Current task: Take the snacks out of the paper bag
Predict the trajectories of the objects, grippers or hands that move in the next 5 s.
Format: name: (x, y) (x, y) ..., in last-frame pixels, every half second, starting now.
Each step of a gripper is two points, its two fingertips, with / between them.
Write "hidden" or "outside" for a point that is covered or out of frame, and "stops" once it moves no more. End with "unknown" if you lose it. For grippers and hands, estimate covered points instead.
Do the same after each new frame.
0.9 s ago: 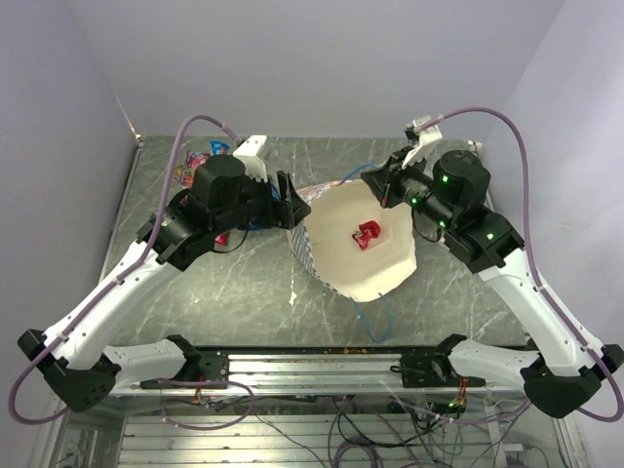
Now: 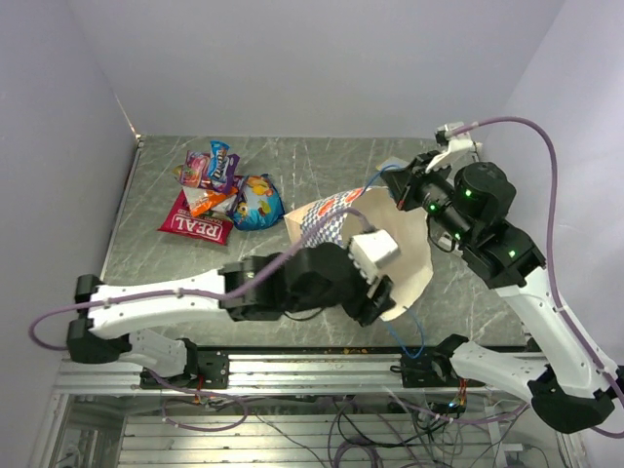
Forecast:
blue checkered paper bag: (363, 249) (365, 250) (356, 238) (357, 241) (354, 243) (353, 242) (353, 240) (352, 241) (359, 240) (359, 242) (365, 247)
small red snack packet: hidden (374, 242) hidden (381, 237) (381, 238) hidden hidden hidden hidden hidden (375, 265)
robot's left gripper: (376, 277)/(394, 301) (384, 278)/(398, 298) (328, 245)/(343, 261) (324, 249)/(345, 267) (339, 264)/(360, 281) (359, 258)/(375, 274) (362, 231)/(382, 250) (380, 235)/(395, 259) (390, 228)/(397, 236) (380, 248)/(381, 249) (380, 272)/(380, 272)
robot's right gripper: (384, 171)/(384, 171) (391, 177)/(392, 177) (399, 187)/(399, 186) (373, 189)/(374, 189) (360, 193)/(360, 193) (358, 183)/(358, 183) (360, 182)/(361, 182) (357, 183)/(357, 182) (358, 180)/(358, 180) (365, 179)/(365, 179) (376, 181)/(377, 181)

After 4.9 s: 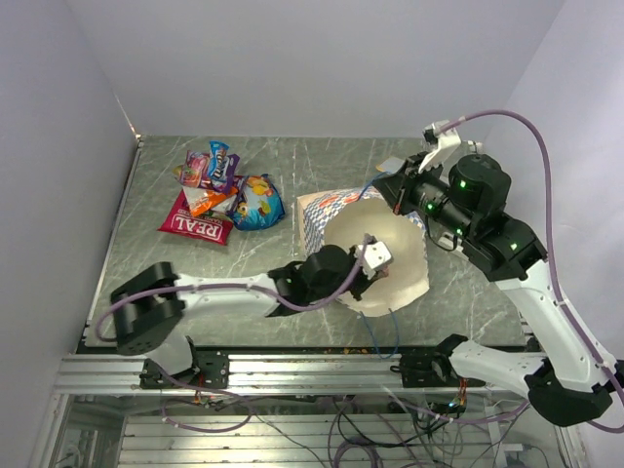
blue checkered paper bag: (365, 248) (367, 246) (367, 246) (367, 246) (367, 246) (367, 252) (366, 252) (373, 233) (381, 215) stops
small red snack packet: (380, 271) (350, 237) hidden hidden (208, 264) (223, 268) (230, 269) stops
robot's left gripper: (383, 272)/(383, 272) (349, 242)/(349, 242) (231, 156)/(231, 156) (216, 200)/(216, 200) (204, 250)/(204, 250) (198, 243)/(225, 226) (197, 232)/(228, 215) (205, 223)/(237, 210) (208, 212)/(241, 201) (196, 197)/(230, 184) (178, 132)/(218, 130)
robot's right gripper: (375, 180)/(376, 180) (378, 183)/(378, 183) (380, 181)/(380, 181) (380, 179)/(380, 179) (379, 180)/(380, 180) (378, 178)/(378, 178) (373, 155)/(374, 155) (432, 161)/(433, 161) (426, 169)/(429, 170) (440, 153)/(478, 170) (428, 149)/(464, 153)

